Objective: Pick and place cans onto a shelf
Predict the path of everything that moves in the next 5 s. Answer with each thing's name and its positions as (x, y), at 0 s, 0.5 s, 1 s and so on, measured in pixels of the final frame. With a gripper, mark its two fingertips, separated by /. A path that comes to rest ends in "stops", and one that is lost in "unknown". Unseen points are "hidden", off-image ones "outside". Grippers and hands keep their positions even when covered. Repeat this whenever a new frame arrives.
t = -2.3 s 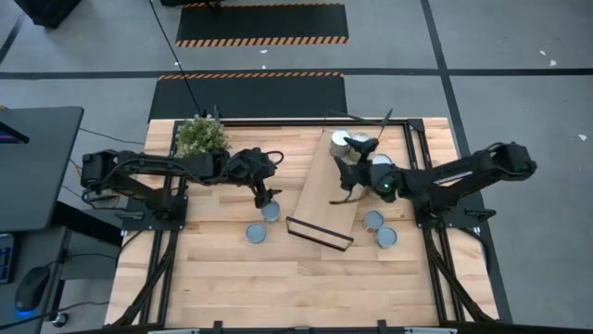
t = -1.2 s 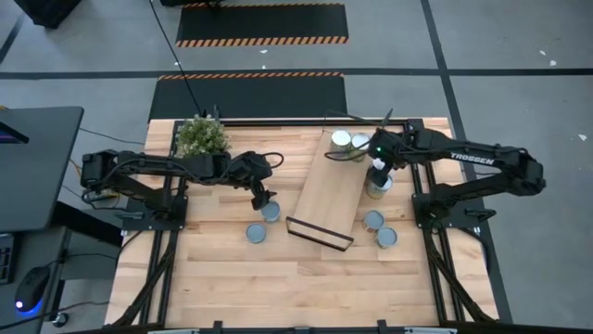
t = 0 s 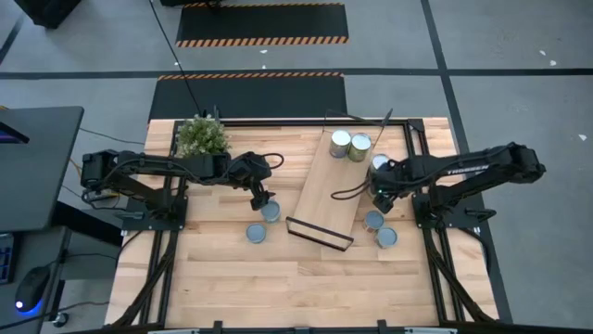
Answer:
tall can with yellow-green label: (378, 186) hidden hidden hidden hidden hidden (357, 171) stops
robot's left gripper: (269, 173)/(275, 194) (269, 173)/(275, 194) (269, 173)/(275, 194) (268, 173)/(275, 194) (268, 173)/(275, 194) (268, 173)/(275, 194) (268, 173)/(275, 194) (268, 174)/(275, 194) (268, 174)/(273, 196) (259, 187)/(261, 209) (254, 198)/(256, 220)
robot's right gripper: (383, 200)/(399, 184) (373, 193)/(390, 178) (371, 191)/(385, 177) (373, 189)/(386, 175) (355, 179)/(367, 164) (349, 178)/(362, 163) (348, 173)/(359, 153) (352, 184)/(354, 161) (353, 173)/(357, 151) (344, 176)/(350, 153) (366, 187)/(373, 164)

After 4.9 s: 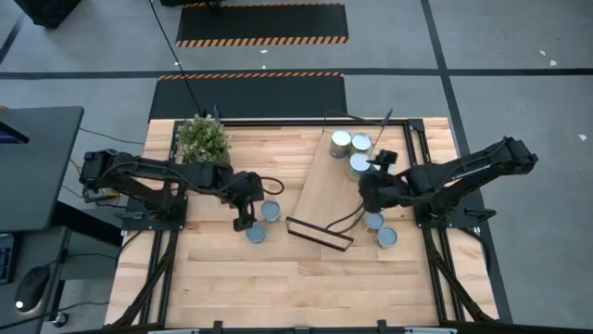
tall can with blue and yellow label: (379, 167) (379, 167) (379, 167) (379, 167) (379, 167) (379, 167) (377, 154) (376, 140) (369, 134) (340, 155) (328, 164)
robot's right gripper: (361, 185)/(368, 162) (379, 185)/(388, 163) (379, 177)/(387, 156) (379, 174)/(383, 152) (379, 173)/(383, 152) (380, 177)/(385, 158) (385, 176)/(391, 160) (389, 154)/(398, 138) (371, 141)/(379, 123) (338, 166)/(340, 146) (334, 177)/(333, 158)

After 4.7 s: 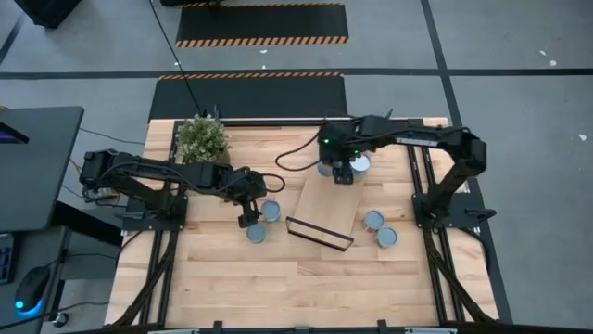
robot's right gripper: (335, 173)/(335, 154) (334, 180)/(332, 161) (336, 178)/(333, 157) (335, 173)/(333, 150) (317, 179)/(312, 157) (325, 167)/(321, 145) (327, 163)/(325, 141) (337, 172)/(338, 147) (366, 171)/(371, 149) (367, 165)/(373, 144) (362, 180)/(367, 157)

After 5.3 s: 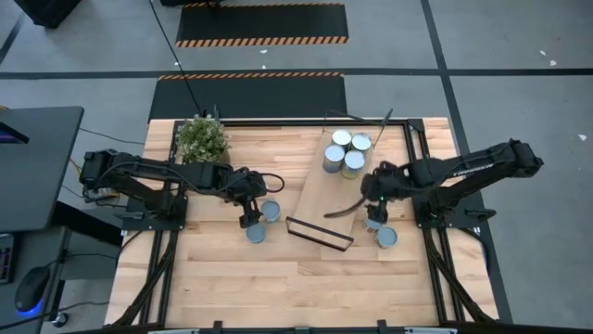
short can with orange label: (372, 222) hidden hidden hidden hidden hidden hidden (347, 192) (347, 189) stops
robot's right gripper: (366, 207)/(371, 185) (363, 218)/(375, 200) (365, 224)/(377, 207) (373, 229)/(383, 213) (371, 212)/(379, 196) (352, 204)/(357, 187) (346, 203)/(352, 183) (347, 202)/(350, 181) (347, 194)/(350, 173) (359, 209)/(362, 186) (376, 245)/(374, 222)

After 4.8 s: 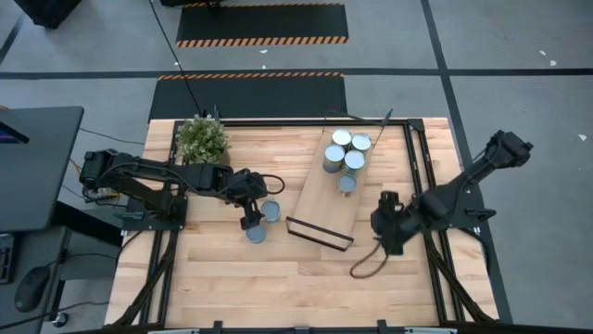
robot's left gripper: (260, 193)/(264, 215) (260, 193)/(264, 215) (260, 193)/(264, 215) (260, 193)/(265, 215) (261, 193)/(265, 215) (256, 194)/(261, 216) (255, 194)/(260, 216) (255, 194)/(260, 216) (256, 194)/(260, 216) (259, 187)/(260, 210) (254, 180)/(256, 202)
robot's right gripper: (374, 237)/(373, 214) (382, 245)/(381, 224) (393, 246)/(396, 226) (391, 223)/(391, 205) (350, 199)/(347, 180) (327, 195)/(320, 178) (328, 197)/(319, 180) (332, 188)/(323, 168) (332, 186)/(326, 165) (344, 196)/(343, 173) (346, 196)/(348, 173)

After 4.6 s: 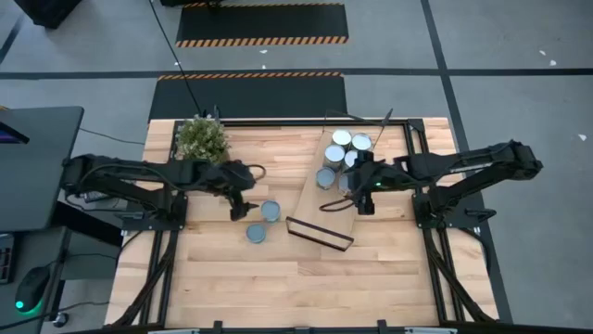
robot's left gripper: (256, 184)/(259, 207) (254, 179)/(256, 201) (247, 175)/(249, 196) (242, 173)/(243, 195) (234, 171)/(237, 190) (232, 175)/(235, 188) (242, 185)/(244, 202) (249, 193)/(250, 212) (255, 199)/(255, 219) (261, 202)/(263, 222) (274, 204)/(275, 225)
robot's right gripper: (345, 196)/(345, 173) (346, 198)/(347, 175) (347, 198)/(349, 176) (357, 198)/(358, 176) (368, 193)/(368, 171) (369, 185)/(373, 164) (362, 185)/(366, 164) (357, 183)/(361, 162) (356, 183)/(359, 161) (353, 186)/(356, 164) (353, 188)/(356, 166)

